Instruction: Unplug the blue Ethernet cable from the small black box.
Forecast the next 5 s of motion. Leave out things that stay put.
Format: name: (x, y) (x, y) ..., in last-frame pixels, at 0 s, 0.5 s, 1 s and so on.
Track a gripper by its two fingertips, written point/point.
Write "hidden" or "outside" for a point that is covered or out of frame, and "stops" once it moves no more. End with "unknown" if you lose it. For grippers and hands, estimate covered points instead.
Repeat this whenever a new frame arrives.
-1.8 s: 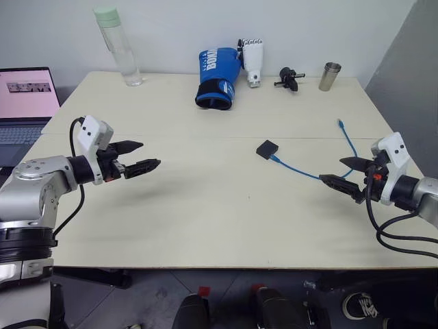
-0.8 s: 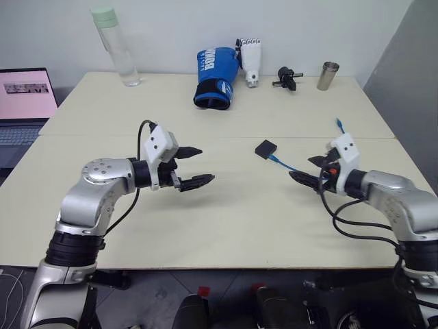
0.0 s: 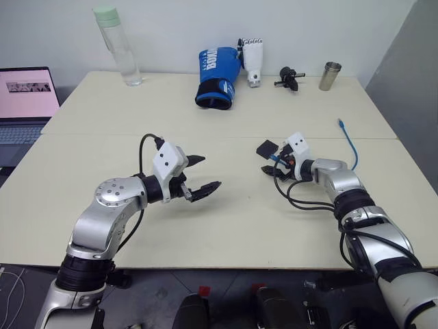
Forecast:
small black box: (267, 149) (267, 149) (255, 150) (232, 146) (209, 143) (209, 143) (209, 145) (205, 142) (205, 136) stops
blue Ethernet cable: (327, 162) (327, 162) (319, 162) (302, 160) (283, 159) (283, 158) (282, 159) (279, 154) stops
left gripper: (205, 158)/(221, 182) (205, 157)/(221, 181) (194, 141)/(211, 162) (193, 128)/(209, 148) (206, 124)/(216, 146) (212, 136)/(216, 146) (211, 138)/(216, 146) (207, 137)/(210, 142) (207, 133)/(209, 136) stops
right gripper: (281, 151)/(261, 168) (279, 156)/(270, 162) (268, 156)/(265, 160) (248, 150)/(247, 155) (227, 145)/(227, 152) (227, 145)/(227, 151) (222, 148)/(222, 159) (239, 136)/(237, 151) (241, 135)/(238, 150) (234, 137)/(232, 149) (228, 139)/(225, 148)

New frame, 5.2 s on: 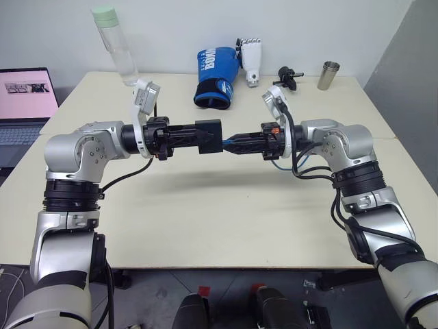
small black box: (209, 136) (211, 137) (221, 145) (218, 146) (213, 145) (208, 143) (209, 143) (209, 143) (211, 144) (207, 145) (207, 145)
blue Ethernet cable: (278, 153) (279, 153) (281, 154) (283, 159) (284, 162) (285, 164) (285, 166) (285, 166) (287, 167) (302, 172) (307, 185)
left gripper: (211, 134)/(214, 136) (213, 134)/(216, 136) (221, 141)/(224, 146) (218, 143)/(221, 148) (213, 141)/(216, 145) (208, 139)/(211, 143) (209, 140)/(212, 144) (209, 140)/(213, 143) (211, 141)/(215, 145) (208, 141)/(211, 145) (208, 141)/(211, 145)
right gripper: (225, 140)/(222, 147) (229, 141)/(225, 147) (240, 147)/(237, 154) (237, 147)/(235, 154) (233, 144)/(232, 151) (228, 141)/(229, 147) (225, 143)/(225, 150) (228, 143)/(225, 150) (234, 145)/(230, 151) (257, 150)/(254, 156) (264, 165)/(260, 169)

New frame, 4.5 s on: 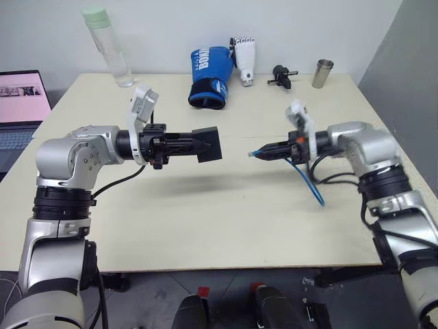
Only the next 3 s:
small black box: (207, 145) (207, 145) (203, 144) (190, 146) (178, 149) (167, 151) (168, 151)
blue Ethernet cable: (302, 172) (307, 185) (308, 188) (309, 189) stops
left gripper: (208, 141)/(211, 145) (208, 141)/(211, 145) (204, 141)/(207, 145) (190, 142)/(194, 146) (176, 146)/(183, 149) (162, 149)/(171, 151) (153, 145)/(180, 154)
right gripper: (257, 150)/(254, 156) (264, 165)/(260, 169) (266, 154)/(252, 166) (269, 138)/(250, 154) (259, 133)/(240, 152) (249, 128)/(230, 151) (250, 134)/(231, 155)

